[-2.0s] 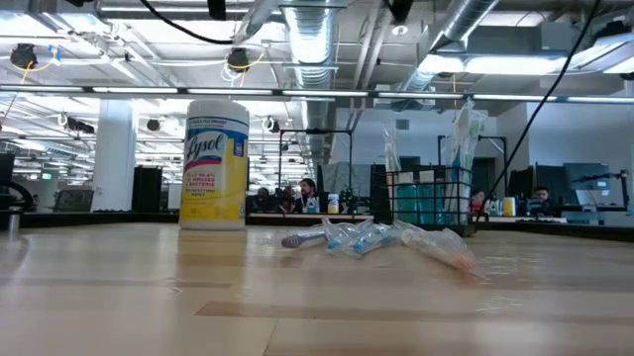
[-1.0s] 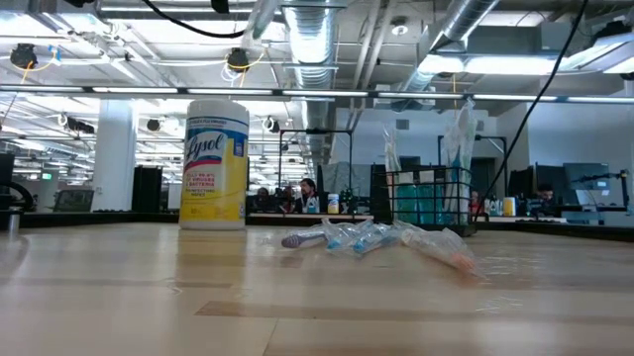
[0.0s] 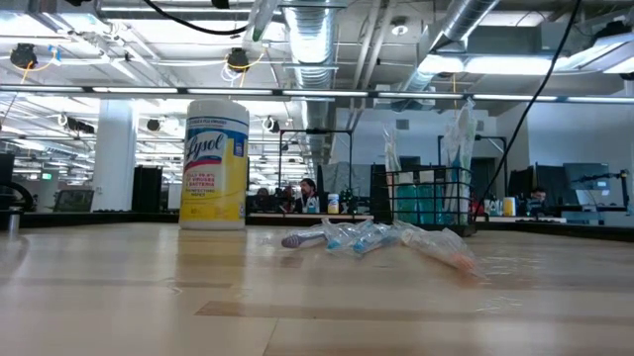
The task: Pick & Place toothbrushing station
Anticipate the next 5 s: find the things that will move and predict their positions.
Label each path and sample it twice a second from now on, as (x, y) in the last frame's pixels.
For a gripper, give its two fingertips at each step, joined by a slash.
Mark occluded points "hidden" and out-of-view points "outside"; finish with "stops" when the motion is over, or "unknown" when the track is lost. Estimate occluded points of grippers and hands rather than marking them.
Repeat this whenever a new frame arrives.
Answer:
wrapped green toothbrush: (267, 2) (271, 4) (285, 14) (301, 42) (320, 73) (339, 91) (367, 104) (382, 116) (387, 119) (391, 132) (394, 144)
robot's left gripper: outside outside outside outside (257, 7)/outside stops
robot's right gripper: outside outside outside outside (320, 40)/(320, 40) (333, 69)/(333, 69) (368, 82)/(368, 82) (380, 94)/(380, 94) (385, 98)/(386, 98) (389, 109)/(389, 110) (391, 126)/(392, 127)

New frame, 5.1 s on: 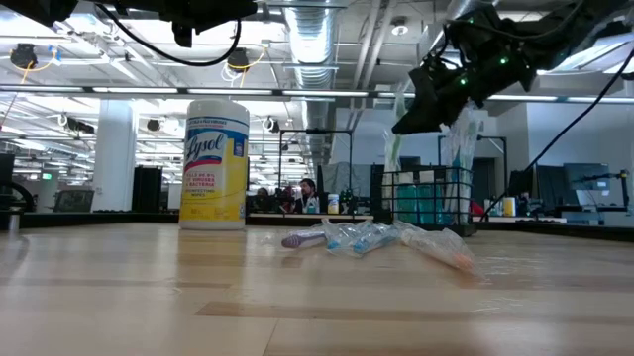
wrapped green toothbrush: (394, 146) (388, 166) stops
robot's left gripper: (258, 6)/outside (258, 8)/outside (258, 9)/outside (258, 9)/outside (258, 9)/outside (258, 9)/outside (272, 28)/(274, 14) (306, 112)/(312, 99) (306, 194)/(315, 187) (291, 220)/(301, 214) (290, 230)/(300, 223)
robot's right gripper: (393, 131)/(393, 131) (384, 149)/(385, 150) (382, 145)/(385, 147) (374, 134)/(380, 139) (373, 122)/(380, 128) (377, 88)/(382, 94) (400, 82)/(402, 91) (419, 82)/(419, 91) (424, 86)/(424, 95) stops

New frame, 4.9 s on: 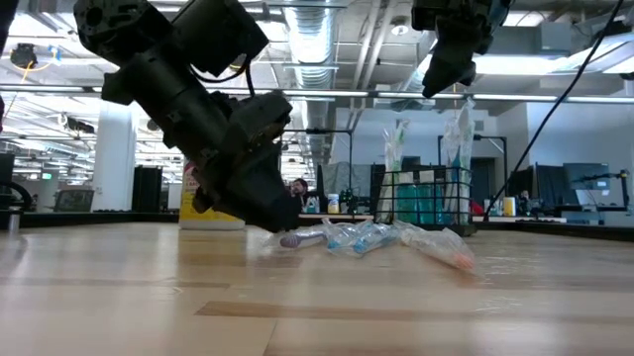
wrapped purple toothbrush: (308, 236) (314, 237) (322, 238) (328, 237) (340, 234) (351, 226) (351, 192) (334, 80) (318, 26) (317, 14) (316, 14)
wrapped blue toothbrush: (344, 236) (344, 236) (344, 236) (348, 237) (358, 238) (365, 238) stops
wrapped blue toothbrush: (375, 238) (375, 238) (375, 238) (377, 238) (382, 239) (389, 239) stops
robot's left gripper: (288, 230)/(298, 224) (294, 227)/(304, 219) (301, 248)/(312, 241) (316, 245)/(328, 236) (337, 239)/(345, 231) (345, 233)/(345, 233) (353, 192)/(353, 192) (329, 79)/(329, 79) (309, 30)/(309, 30) (311, 15)/(311, 15) (311, 15)/(311, 15)
robot's right gripper: (425, 87)/(425, 96) (425, 87)/(425, 96) (426, 87)/(426, 96) (430, 86)/(429, 95) (430, 85)/(429, 94) (430, 85)/(429, 94) (427, 82)/(427, 92) (401, 61)/(401, 72) (361, 9)/(362, 23) outside outside

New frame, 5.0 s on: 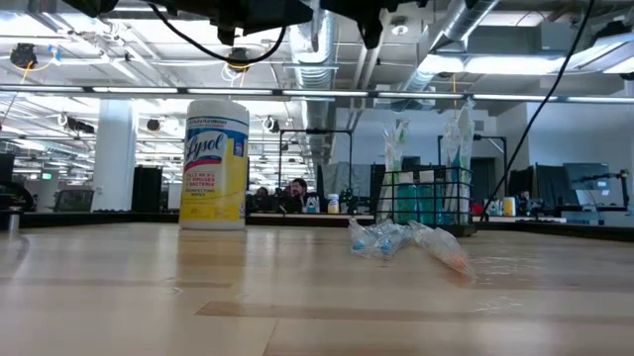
wrapped purple toothbrush: (316, 14) (314, 17) (318, 27) (331, 52) (353, 77) (386, 104) (390, 123) (386, 143) (382, 168) stops
robot's left gripper: (311, 15)/(311, 15) (311, 16)/(311, 16) (310, 16)/(311, 16) (292, 9)/(295, 6) stops
robot's right gripper: outside outside outside (326, 25)/(326, 25) (348, 57)/(348, 57) (385, 78)/(385, 78) (391, 97)/(391, 97) (385, 117)/(385, 117) (375, 150)/(375, 150) (371, 147)/(373, 148) (377, 145)/(380, 147)

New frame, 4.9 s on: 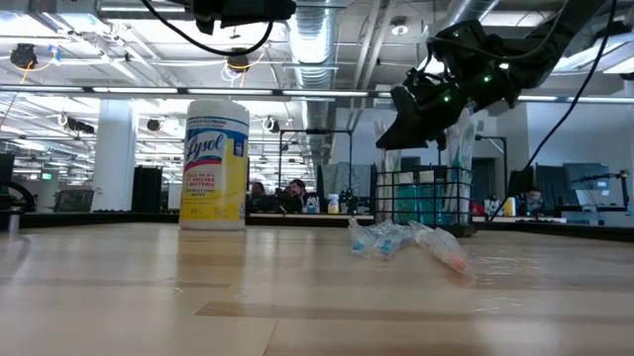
wrapped blue toothbrush: (367, 238) (367, 238) (367, 238) (367, 238) (367, 238) (367, 238) (367, 238) (367, 238) (369, 238) (380, 238) (387, 179)
wrapped blue toothbrush: (391, 239) (391, 239) (391, 239) (391, 239) (391, 239) (391, 239) (391, 239) (391, 239) (396, 240) (417, 241) (428, 242)
wrapped orange toothbrush: (443, 248) (443, 248) (443, 248) (443, 248) (443, 248) (443, 248) (443, 248) (443, 248) (446, 248) (464, 249) (483, 250)
robot's left gripper: (291, 12)/(294, 9) (291, 13)/(294, 9) (291, 13)/(294, 9) (291, 13)/(294, 10) (292, 13)/(295, 9) (322, 65)/(325, 59) (363, 171)/(368, 166) (353, 218)/(360, 212) (357, 242)/(370, 231) (372, 245)/(373, 244) (378, 193)/(378, 193)
robot's right gripper: (377, 146)/(380, 147) (379, 140)/(382, 142) (381, 128)/(390, 133) (390, 96)/(397, 103) (411, 84)/(414, 94) (438, 88)/(439, 98) (452, 95)/(453, 105) stops

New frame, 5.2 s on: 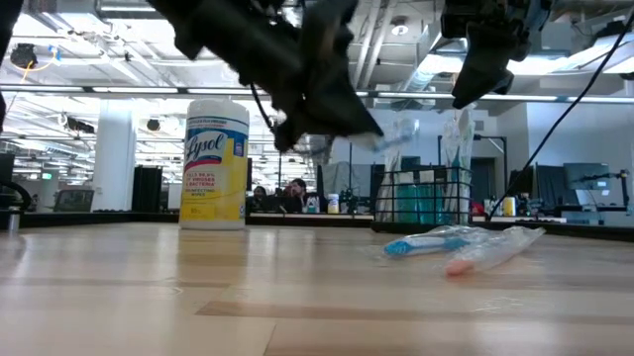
wrapped blue toothbrush: (388, 139) (372, 55) (332, 30) (322, 19) (322, 10) (321, 18) (322, 23) (366, 39) (420, 57) (432, 80) (443, 102)
robot's left gripper: (379, 145)/(379, 145) (360, 67)/(360, 67) (324, 45)/(324, 45) (316, 24)/(316, 24) (316, 17)/(316, 17) (313, 23)/(313, 23) (314, 21)/(314, 21) (305, 24)/(308, 20) (289, 52)/(292, 48) stops
robot's right gripper: (455, 98)/(455, 107) (436, 85)/(437, 95) (391, 27)/(391, 40) outside/(361, 5) outside outside outside outside (411, 41)/(411, 41) (442, 62)/(442, 62) (448, 79)/(449, 79)

